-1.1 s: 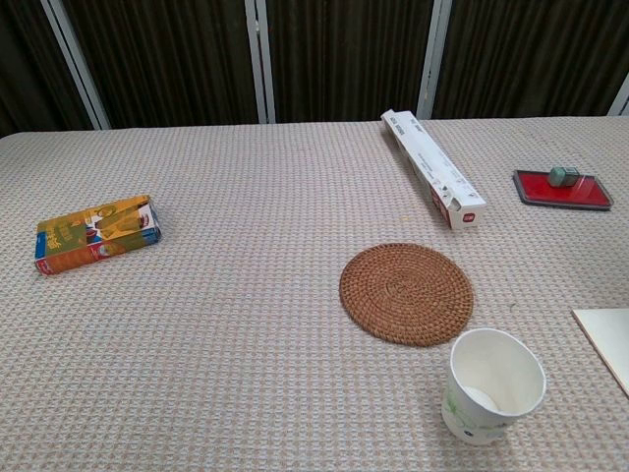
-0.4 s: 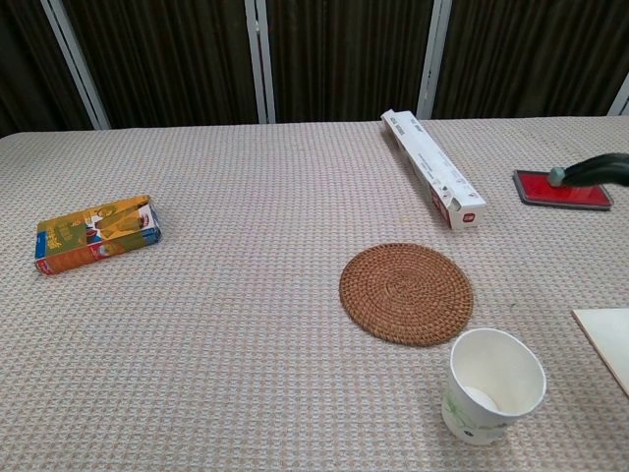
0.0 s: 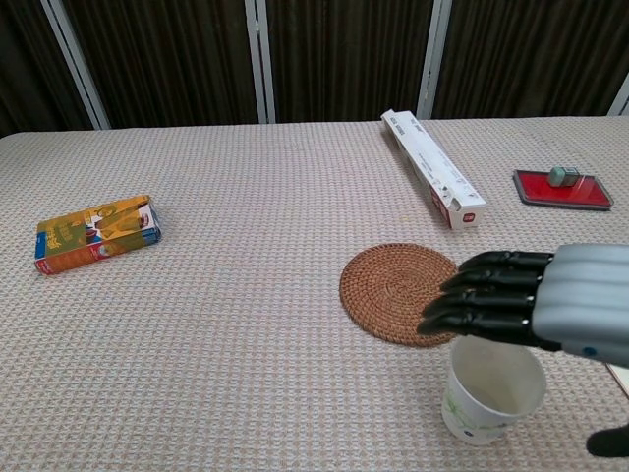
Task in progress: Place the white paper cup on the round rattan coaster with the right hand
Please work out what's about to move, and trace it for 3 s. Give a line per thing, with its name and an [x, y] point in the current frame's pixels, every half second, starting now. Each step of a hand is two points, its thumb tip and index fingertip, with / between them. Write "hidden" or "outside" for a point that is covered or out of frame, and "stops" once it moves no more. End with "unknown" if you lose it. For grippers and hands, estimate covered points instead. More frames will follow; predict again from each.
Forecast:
white paper cup: [491, 386] [491, 386] [510, 383] [479, 265] [450, 247] [427, 257] [427, 257]
right robot hand: [589, 444]/[418, 329] [541, 427]/[393, 350] [546, 419]/[437, 351] [495, 300]/[427, 235] [463, 275]/[416, 219] [454, 279]/[385, 181] [560, 226]/[495, 86]

